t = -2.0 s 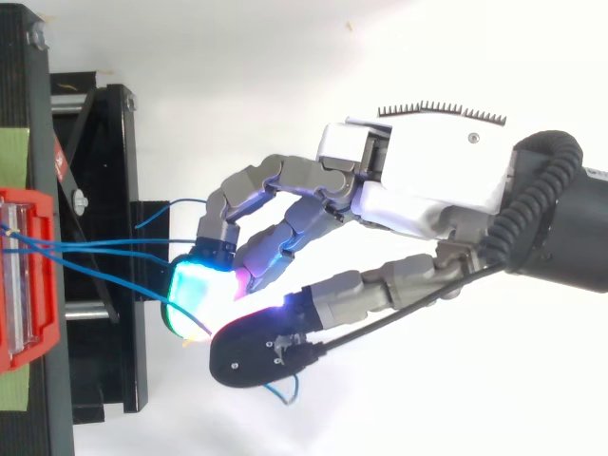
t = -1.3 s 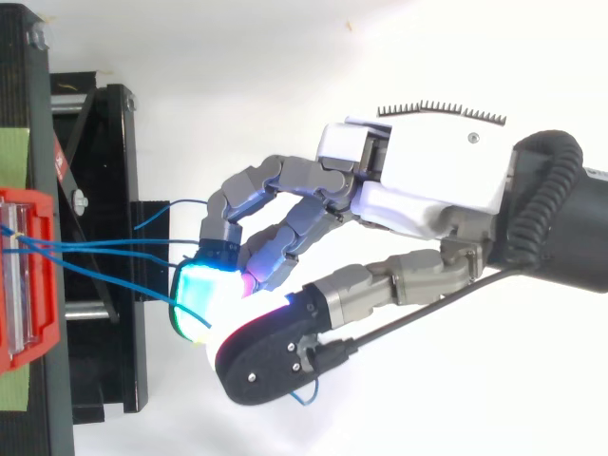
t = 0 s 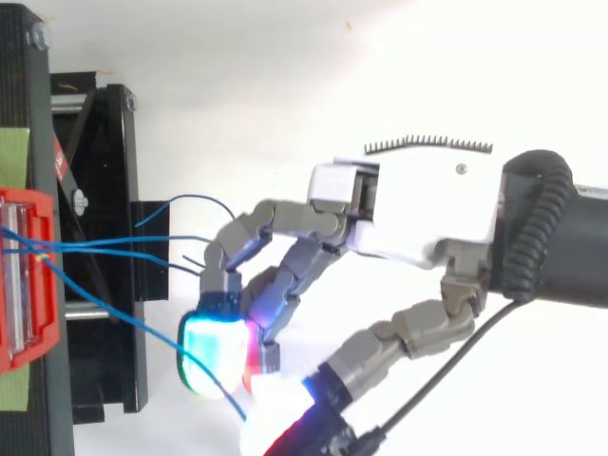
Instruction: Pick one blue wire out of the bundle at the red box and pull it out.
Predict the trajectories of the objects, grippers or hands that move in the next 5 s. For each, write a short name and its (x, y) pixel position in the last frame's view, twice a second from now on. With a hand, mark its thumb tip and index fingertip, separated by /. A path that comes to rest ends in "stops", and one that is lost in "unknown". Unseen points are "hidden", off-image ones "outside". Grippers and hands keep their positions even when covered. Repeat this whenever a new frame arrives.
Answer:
blue wire: (171, 343) (172, 349) (171, 340) (172, 342) (173, 349) (171, 346) (171, 337) (171, 336) (170, 334) (169, 329) (169, 324)
robot hand: (250, 454)/(209, 394) (249, 453)/(217, 406) (237, 445)/(215, 401) (232, 439)/(215, 400) (232, 439)/(216, 401) (226, 431)/(214, 401) (214, 401)/(214, 402) (232, 428)/(211, 402) (236, 440)/(209, 403) (222, 422)/(207, 404) (207, 387)/(203, 404)

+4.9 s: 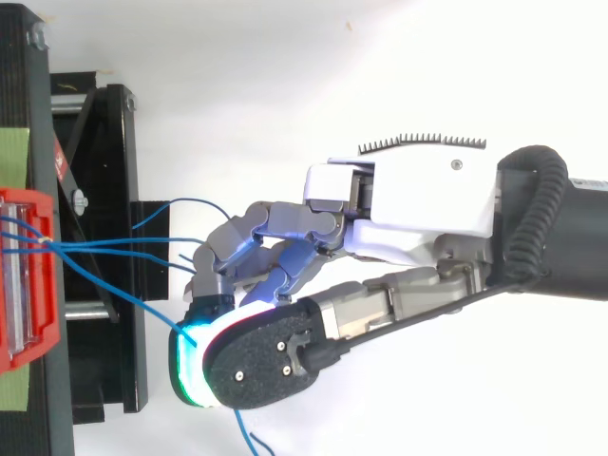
blue wire: (169, 322) (167, 333) (167, 329) (167, 330) (171, 331) (173, 332) (173, 331) (172, 332) (171, 336) (171, 329) (173, 329)
robot hand: (203, 376)/(203, 404) (223, 428)/(200, 404) (215, 416)/(197, 404) (217, 405)/(199, 403) (239, 449)/(203, 402) (237, 444)/(213, 405) (232, 440)/(212, 405) (228, 439)/(210, 406) stops

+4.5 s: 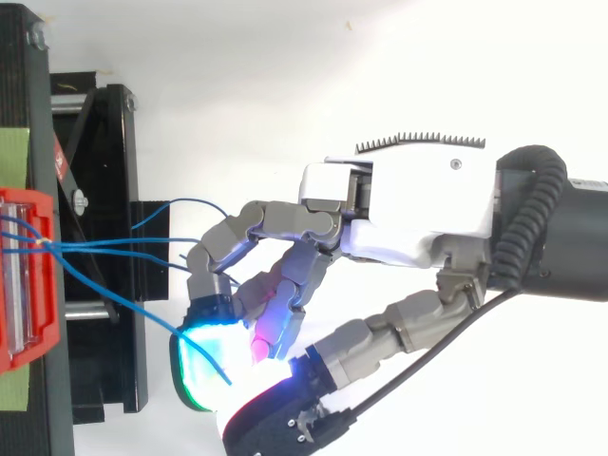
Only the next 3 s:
blue wire: (171, 329) (173, 329) (174, 330) (182, 318) (194, 298) (203, 283) (203, 284)
robot hand: (222, 440)/(209, 408) (225, 440)/(213, 406) (227, 441)/(217, 405) (247, 427)/(238, 391) (278, 403)/(270, 369) (303, 385)/(296, 351) (303, 387)/(296, 352)

